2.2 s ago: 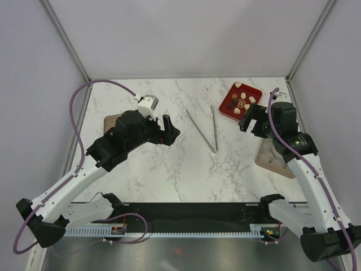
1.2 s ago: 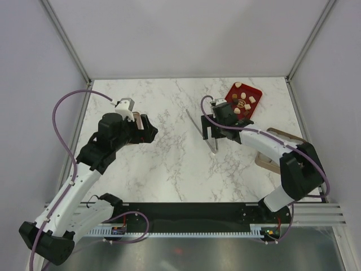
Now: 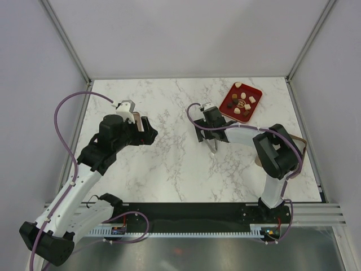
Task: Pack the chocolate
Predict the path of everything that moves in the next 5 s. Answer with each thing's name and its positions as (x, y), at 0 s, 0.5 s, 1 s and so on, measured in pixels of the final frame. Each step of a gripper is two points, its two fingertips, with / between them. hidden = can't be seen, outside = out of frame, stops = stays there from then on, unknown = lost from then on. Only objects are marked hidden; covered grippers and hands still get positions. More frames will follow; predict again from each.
metal tongs: (208, 130) (210, 129) (211, 115) (226, 103) (240, 94) (241, 94) (240, 95) (240, 95) (240, 95) (243, 95) (255, 106)
robot's right gripper: (200, 136)/(216, 131) (204, 134)/(215, 130) (206, 120)/(217, 117) (228, 100)/(237, 99) (237, 96)/(244, 95) (238, 94)/(246, 94) (238, 96)/(245, 96) (238, 97)/(245, 97) (238, 97)/(244, 97) (240, 97)/(246, 98) (250, 107)/(256, 108)

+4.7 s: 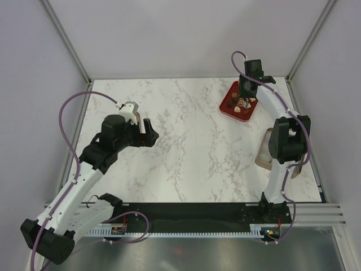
metal tongs: (245, 95) (263, 113) (274, 130) (275, 137) (275, 141) (275, 141) (277, 136) (273, 118) (249, 107) (238, 106) (234, 107)
robot's left gripper: (140, 133)/(158, 134) (144, 134)/(161, 137) (147, 136)/(164, 139) stops
robot's right gripper: (242, 96)/(248, 96) (257, 116)/(264, 117) (270, 131)/(277, 133) (274, 137)/(281, 140) (272, 142)/(279, 145) (271, 141)/(279, 144) (272, 139)/(280, 143) (275, 116)/(283, 120) (241, 110)/(249, 110) (233, 109)/(241, 109) (232, 109)/(239, 109)

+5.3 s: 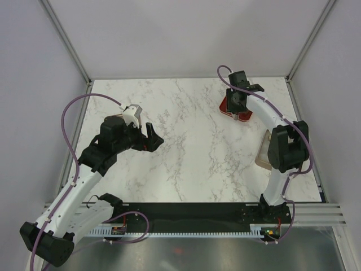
metal tongs: (233, 108) (234, 109) (237, 109) (256, 118) (283, 134) (283, 141) (283, 142) (283, 142) (284, 131) (273, 119) (254, 110)
robot's right gripper: (230, 111)/(238, 111) (230, 112)/(236, 112) (233, 111)/(239, 111) (251, 119)/(257, 119) (282, 134)/(288, 137) (281, 141)/(287, 144) (281, 143)/(287, 145) (280, 142)/(289, 146) (281, 131)/(290, 135) (252, 111)/(261, 113) (241, 109)/(249, 108)

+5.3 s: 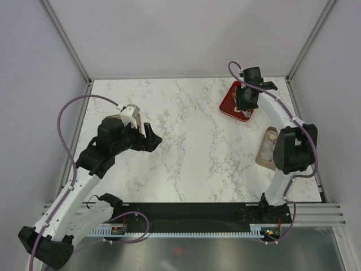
metal tongs: (243, 105) (240, 107) (240, 108) (242, 107) (259, 110) (285, 131) (290, 143) (291, 146) (287, 139) (265, 116) (245, 102)
dark square chocolate: (235, 100) hidden hidden hidden hidden hidden hidden hidden (296, 148) hidden hidden
robot's right gripper: (239, 109)/(248, 108) (238, 111)/(246, 110) (238, 110)/(244, 109) (241, 110)/(247, 109) (257, 113)/(263, 113) (285, 131)/(292, 133) (290, 146)/(296, 149) (288, 147)/(296, 151) (289, 139)/(297, 143) (265, 116)/(274, 118) (242, 105)/(250, 105)

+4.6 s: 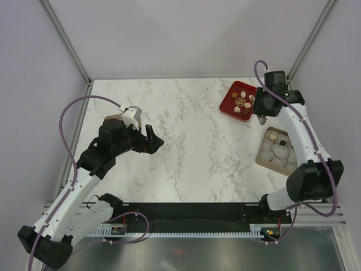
metal tongs: (259, 110) (241, 100) (238, 100) (238, 102) (238, 104) (247, 109) (263, 125) (272, 144) (271, 150) (271, 149) (272, 134)
caramel-brown chocolate: (235, 95) (235, 95) hidden hidden hidden hidden hidden hidden hidden (266, 148) (265, 148)
robot's right gripper: (255, 112)/(264, 113) (238, 104)/(247, 103) (235, 104)/(244, 104) (235, 106)/(242, 105) (235, 105)/(241, 105) (243, 107)/(249, 106) (265, 131)/(272, 131) (269, 147)/(275, 149) (268, 149)/(275, 151) (267, 148)/(275, 150) (269, 137)/(278, 140)

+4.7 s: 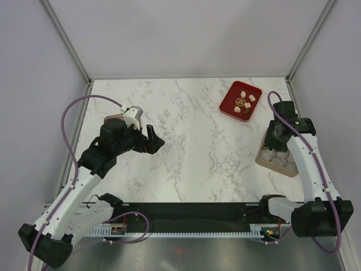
metal tongs: (271, 149) (272, 121) (262, 100) (258, 96) (257, 98) (256, 105) (257, 107) (257, 106) (268, 117) (277, 137) (277, 150)
robot's right gripper: (267, 147)/(275, 150) (268, 121)/(276, 123) (257, 102)/(265, 103) (255, 98)/(264, 98) (255, 101)/(263, 100) (253, 108)/(261, 107) (255, 109)/(263, 109) (256, 108)/(261, 108) (270, 108)/(275, 109) (274, 138)/(280, 140) (274, 148)/(279, 151)

